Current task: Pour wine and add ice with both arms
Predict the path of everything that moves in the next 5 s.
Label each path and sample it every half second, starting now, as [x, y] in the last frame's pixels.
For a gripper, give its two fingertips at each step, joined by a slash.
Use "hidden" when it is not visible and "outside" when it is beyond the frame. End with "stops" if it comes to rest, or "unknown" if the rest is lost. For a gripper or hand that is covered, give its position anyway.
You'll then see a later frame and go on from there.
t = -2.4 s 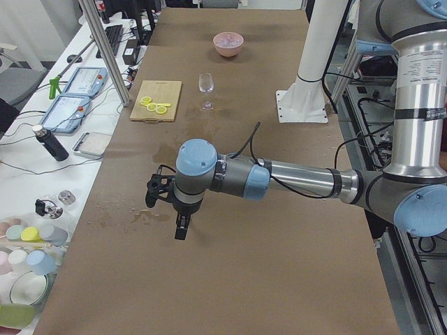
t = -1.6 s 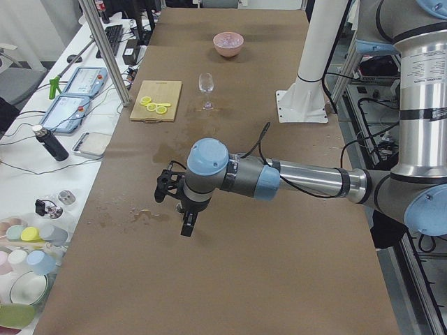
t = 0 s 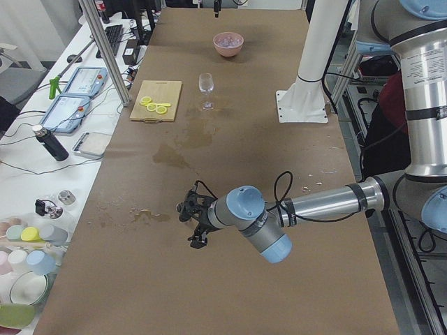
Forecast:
robot's left gripper: [190, 239]/[197, 214] [189, 233]/[197, 210] [190, 230]/[197, 209] [192, 232]/[199, 211] [193, 228]/[199, 208] [187, 226]/[194, 206] [187, 225]/[194, 206] [183, 215]/[190, 197] [182, 218]/[189, 199] [182, 218]/[189, 200] [183, 220]/[189, 203]
robot's right gripper: [217, 22]/[219, 16] [218, 31]/[220, 25] [220, 37]/[222, 31] [222, 40]/[224, 33] [224, 43]/[225, 36] [224, 46]/[226, 40] [224, 47]/[225, 41] stops

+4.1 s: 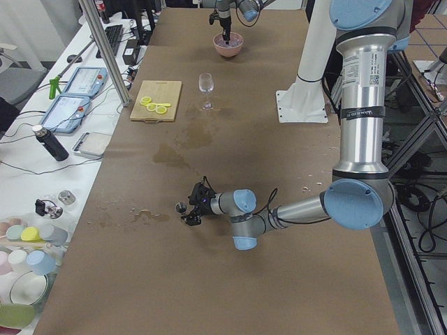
steel jigger: [183, 214] [183, 214] [183, 214] [183, 213] [183, 213] [182, 213] [182, 212] [181, 211] [178, 210] [176, 208] [175, 203]
clear ice cube: [226, 43] [226, 43] [226, 43] [226, 42] [225, 40] [224, 37] [223, 32] [223, 29] stops
robot's left gripper: [182, 218]/[189, 200] [182, 218]/[189, 201] [183, 220]/[189, 203] [181, 216]/[186, 202] [178, 217]/[183, 202] [177, 218]/[182, 204] [176, 219]/[180, 205] [176, 219]/[179, 208] [176, 216]/[178, 210] [176, 213]/[177, 209] [173, 206]/[175, 202]
robot's right gripper: [227, 47]/[228, 43] [227, 47]/[229, 43] [227, 47]/[228, 43] [226, 47]/[227, 43] [226, 46]/[227, 43] [224, 40]/[224, 38] [222, 35]/[223, 33] [222, 31]/[223, 29] stops

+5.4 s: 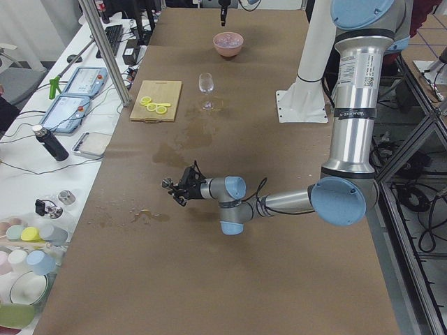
steel jigger: [170, 188] [162, 158] [164, 131] [166, 105] [175, 94] [184, 86] [189, 82] [191, 80] [193, 81] [198, 80] [199, 79]
clear ice cube: [223, 26] [223, 25] [222, 23] [222, 22] [219, 21] [216, 21] [212, 23] [207, 26] [204, 29] [207, 33] [207, 35]
robot's left gripper: [168, 190]/[170, 186] [159, 158]/[161, 154] [155, 130]/[157, 127] [163, 110]/[165, 107] [172, 96]/[175, 93] [180, 86]/[183, 86] [184, 81]/[188, 82] [186, 82]/[189, 83] [187, 82]/[190, 84] [193, 81]/[195, 83] [194, 79]/[196, 82]
robot's right gripper: [222, 29]/[223, 27] [223, 27]/[223, 26] [222, 26]/[223, 24] [221, 24]/[222, 23] [219, 24]/[219, 22] [215, 23]/[215, 22] [211, 24]/[212, 22] [206, 29]/[207, 27] [204, 32]/[205, 31] [206, 36]/[207, 35] [206, 38]/[207, 37]

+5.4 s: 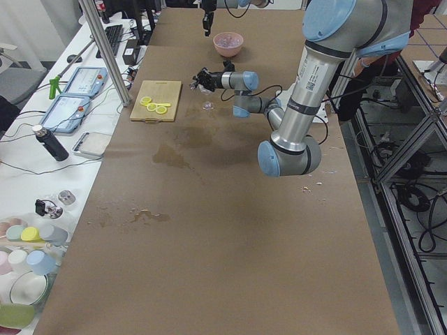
steel jigger: [198, 79] [198, 78] [201, 75] [207, 71] [200, 80] [192, 90] [184, 109] [173, 141] [168, 163] [168, 176] [169, 187]
clear ice cube: [207, 36] [206, 37] [205, 37] [203, 38] [199, 42] [195, 46] [197, 52] [200, 61] [201, 67] [200, 71] [200, 73]
robot's left gripper: [193, 79]/[195, 82] [192, 78]/[194, 81] [193, 77]/[194, 80] [203, 69]/[204, 72] [200, 76]/[203, 77] [187, 89]/[190, 89] [177, 109]/[179, 108] [166, 143]/[169, 140] [160, 173]/[162, 170] [161, 181]/[163, 177] [163, 192]/[165, 188]
robot's right gripper: [206, 39]/[207, 37] [206, 40]/[207, 38] [205, 40]/[206, 39] [202, 42]/[204, 40] [199, 44]/[200, 42] [194, 48]/[196, 46] [195, 55]/[197, 53] [200, 64]/[201, 61] [200, 71]/[201, 68] [199, 75]/[200, 72] [199, 75]/[200, 72]

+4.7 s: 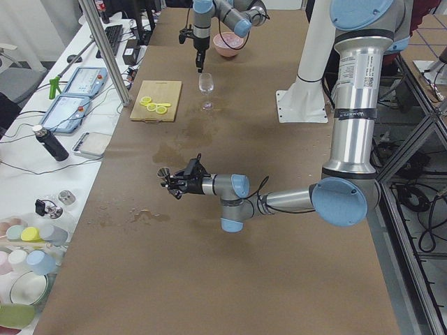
steel jigger: [168, 181] [169, 191] [171, 194] [173, 197] [174, 198] [175, 198] [176, 198] [176, 198] [176, 197] [175, 196] [179, 198]
clear ice cube: [200, 73] [200, 74] [203, 80] [205, 86] stops
robot's left gripper: [161, 184]/[163, 180] [163, 195]/[165, 191] [165, 201]/[167, 197] [167, 202]/[169, 198] [169, 202]/[171, 198] [171, 203]/[173, 199] [172, 202]/[174, 199] [172, 202]/[174, 198] [173, 202]/[174, 198] [172, 200]/[174, 196] [171, 200]/[174, 193]
robot's right gripper: [199, 75]/[200, 72] [199, 76]/[201, 71] [195, 72]/[198, 64] [191, 45]/[195, 38] [197, 20]/[197, 13] [204, 9]/[203, 2] [208, 5]/outside [212, 7]/[212, 1] stops

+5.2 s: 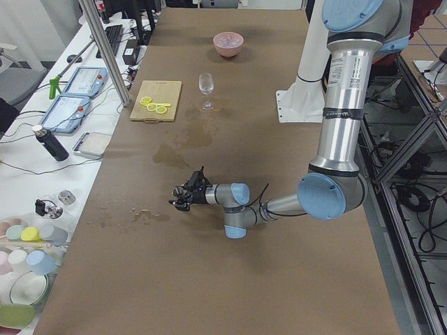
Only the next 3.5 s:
robot's left gripper: [170, 201]/[175, 191] [170, 206]/[178, 190] [180, 218]/[188, 201] [193, 228]/[201, 210] [187, 231]/[194, 211] [169, 219]/[175, 197] [158, 215]/[165, 193] [160, 221]/[168, 199]

